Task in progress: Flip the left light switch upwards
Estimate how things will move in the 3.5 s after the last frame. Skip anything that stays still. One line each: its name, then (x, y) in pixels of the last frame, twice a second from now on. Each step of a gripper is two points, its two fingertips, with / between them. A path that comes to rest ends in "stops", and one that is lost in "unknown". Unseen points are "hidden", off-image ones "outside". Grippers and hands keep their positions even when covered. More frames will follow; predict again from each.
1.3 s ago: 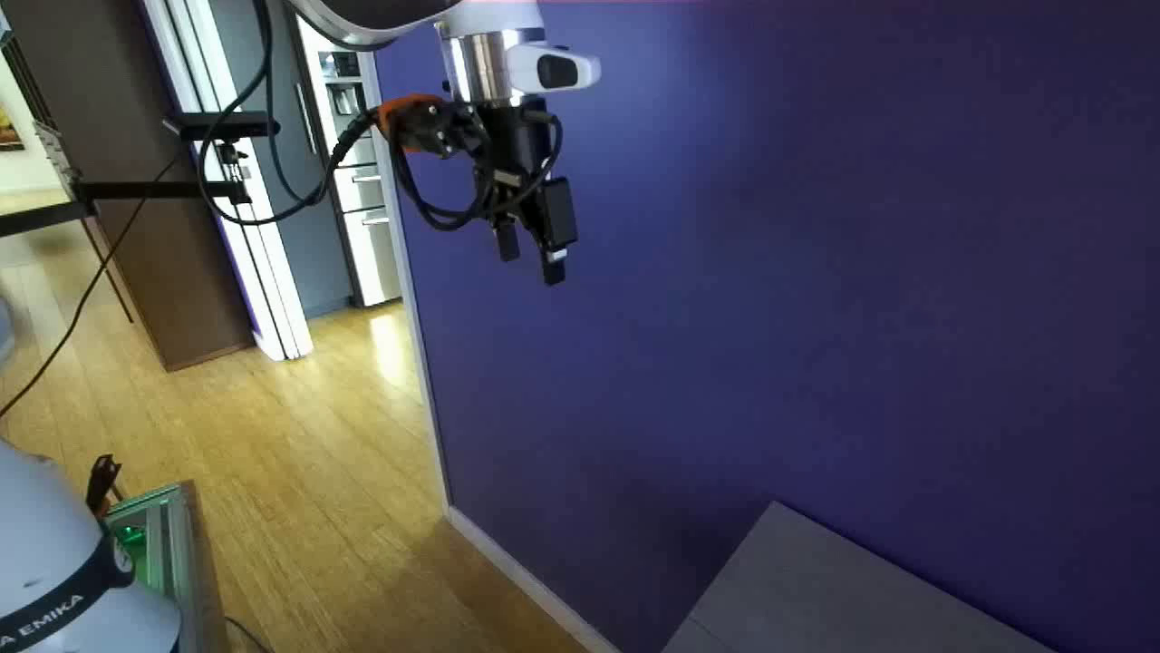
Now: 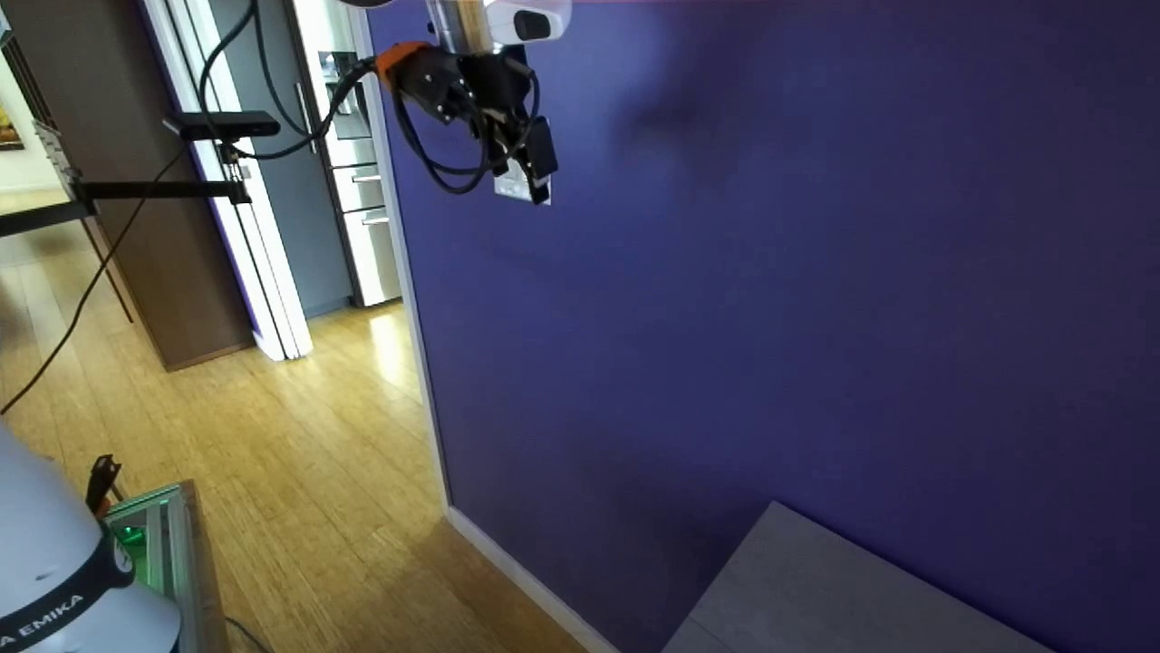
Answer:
robot gripper: (500, 176)/(540, 201) (494, 162)/(526, 179) (488, 147)/(511, 158) (487, 144)/(507, 152) (489, 149)/(509, 157) (478, 156)/(498, 171) (445, 141)/(474, 157) (420, 101)/(462, 108)

